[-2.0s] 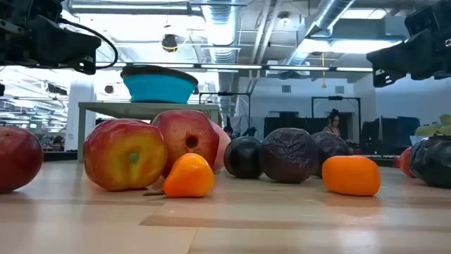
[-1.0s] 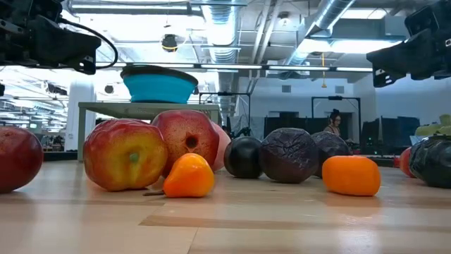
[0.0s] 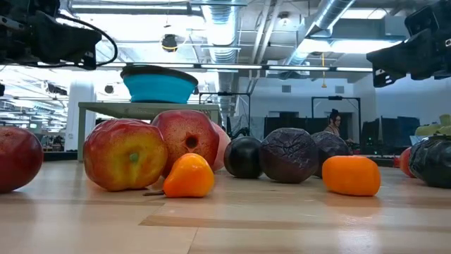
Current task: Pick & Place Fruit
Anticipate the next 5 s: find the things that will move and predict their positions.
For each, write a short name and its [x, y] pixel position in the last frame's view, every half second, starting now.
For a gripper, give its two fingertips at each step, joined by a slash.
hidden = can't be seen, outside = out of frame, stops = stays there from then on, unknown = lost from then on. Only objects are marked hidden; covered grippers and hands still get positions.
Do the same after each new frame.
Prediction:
pink peach: [210, 147] [210, 147] [210, 147] [210, 147] [210, 147] [213, 128] [229, 70] [241, 31] [245, 22] [247, 18] [250, 5]
robot's left gripper: [100, 37]/[99, 37] [110, 26]/[110, 26] [169, 69]/[166, 67] [219, 94]/[219, 88] [210, 135]/[218, 134] [210, 135]/[216, 133] [230, 53]/[234, 32] [241, 25]/outside [242, 21]/outside [242, 20]/outside [246, 5]/outside
robot's right gripper: [367, 56]/[367, 56] [367, 56]/[367, 56] [367, 56]/[367, 56] [367, 56]/[367, 56] [367, 56]/[367, 56] [367, 56]/[367, 56] [367, 56]/[367, 56] outside outside [274, 33]/[269, 37] [242, 24]/[236, 48]

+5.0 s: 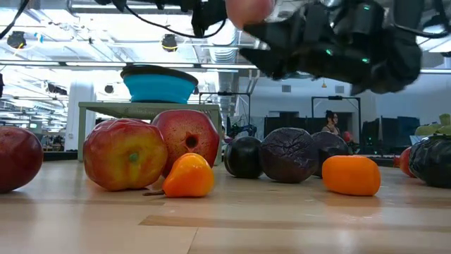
pink peach: [250, 5] [250, 2] [252, 24] [253, 46] [255, 70] [255, 99] [256, 129] [256, 146] stops
robot's left gripper: [246, 5]/outside [246, 0]/outside outside [242, 12]/outside [217, 59]/[225, 33] [220, 62]/[224, 38] [219, 62]/[222, 38] [220, 60]/[221, 38] [257, 79]/[262, 65] [266, 123]/[277, 120] [258, 145]/[269, 148]
robot's right gripper: [242, 24]/[236, 48] outside/[239, 28] outside/[243, 4] outside/[238, 14] [256, 69]/[250, 68] [263, 123]/[250, 119] [254, 148]/[242, 142] [249, 125]/[239, 124] [314, 100]/[309, 110] [322, 86]/[321, 101] [319, 82]/[318, 97]

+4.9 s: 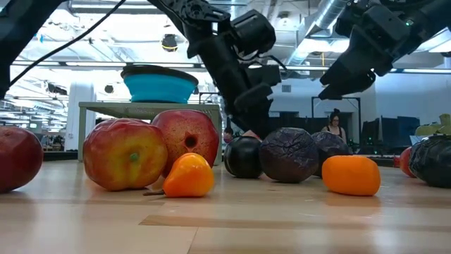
pink peach: [254, 146] [253, 145] [251, 137] [229, 33] [178, 53] hidden hidden hidden hidden hidden hidden
robot's left gripper: [260, 141]/[271, 144] [261, 145]/[274, 148] [260, 144]/[270, 147] [248, 9]/outside [169, 47]/[181, 44] [173, 87]/[184, 89] [174, 88]/[186, 90] [170, 70]/[184, 71] [172, 10]/[181, 2] [185, 25]/outside [169, 83]/[137, 64]
robot's right gripper: [319, 82]/[318, 98] [318, 80]/[317, 97] [318, 80]/[317, 96] [317, 78]/[316, 95] [304, 60]/[304, 80] [298, 58]/[300, 78] [298, 57]/[300, 77] [298, 57]/[300, 77] [298, 57]/[300, 77] [297, 55]/[299, 75] [295, 47]/[297, 69]

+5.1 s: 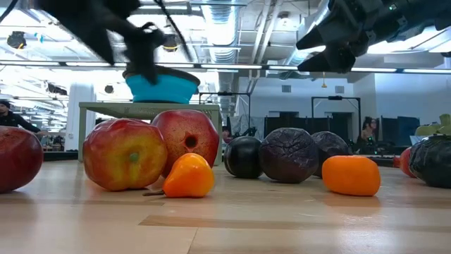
small orange fruit: hidden hidden hidden hidden [129, 97] [179, 18] [160, 54] hidden hidden hidden hidden
robot's left gripper: [151, 87]/[116, 71] [97, 135]/[81, 132] [109, 154]/[102, 154] [111, 163]/[106, 164] [137, 109]/[133, 101] [186, 16]/[189, 12] [158, 61]/[163, 61] [154, 82]/[160, 83] [151, 88]/[159, 90] [149, 76]/[161, 76] [153, 9]/outside

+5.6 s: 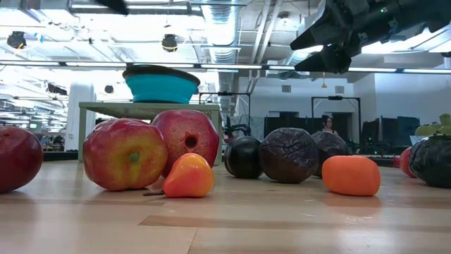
dark red pomegranate: [6, 159] [6, 159] [6, 159] [15, 159] [23, 158] [31, 157] [43, 161] [47, 162] stops
robot's left gripper: [124, 17]/outside [68, 88]/outside [54, 133]/outside [55, 161]/outside [47, 156]/outside [120, 68]/[100, 57] [154, 12]/outside [132, 11]/outside [68, 100]/outside [62, 173]/outside [74, 186]/[18, 163]
robot's right gripper: [289, 47]/[293, 69] [289, 46]/[293, 68] [290, 46]/[293, 68] [290, 45]/[293, 67] [290, 44]/[293, 66] [289, 43]/[292, 65] [289, 42]/[292, 65] [289, 42]/[292, 65] [288, 42]/[292, 65] [301, 24]/[298, 56] [306, 18]/[301, 53]

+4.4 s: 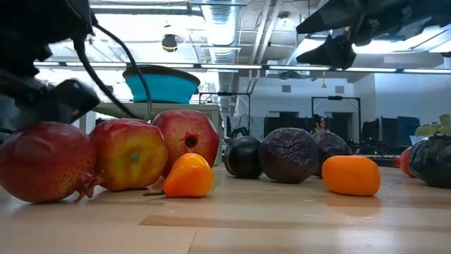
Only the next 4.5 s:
dark red pomegranate: [47, 162] [47, 162] [68, 114] [104, 32] [153, 6] [190, 1] stops
robot's left gripper: [61, 165]/outside [71, 188]/[7, 163] [63, 184]/[13, 163] [99, 40]/outside [172, 33]/outside [197, 19]/outside [201, 9]/outside [202, 7]/outside stops
robot's right gripper: [297, 29]/[296, 59] [306, 18]/[301, 53] [306, 18]/[301, 53] [307, 19]/[301, 53] [298, 53]/[289, 80] [311, 24]/[306, 49] [304, 18]/[299, 33] outside [194, 0]/outside outside

